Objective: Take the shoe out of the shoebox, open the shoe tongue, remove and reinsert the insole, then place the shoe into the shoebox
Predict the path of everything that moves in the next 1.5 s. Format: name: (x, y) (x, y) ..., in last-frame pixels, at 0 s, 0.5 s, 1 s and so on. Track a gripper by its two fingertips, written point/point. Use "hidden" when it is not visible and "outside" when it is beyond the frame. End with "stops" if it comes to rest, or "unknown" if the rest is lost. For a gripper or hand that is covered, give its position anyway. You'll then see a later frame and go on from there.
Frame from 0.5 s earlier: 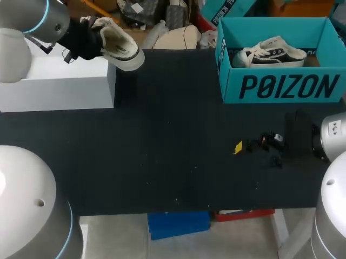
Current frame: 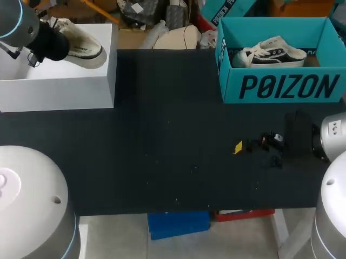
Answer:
black and white sneaker: (72, 43) (59, 46) (54, 58) (59, 68)
robot's left gripper: (63, 53)/(62, 54) (52, 55)/(51, 56) (53, 65)/(53, 66) (61, 80)/(60, 81)

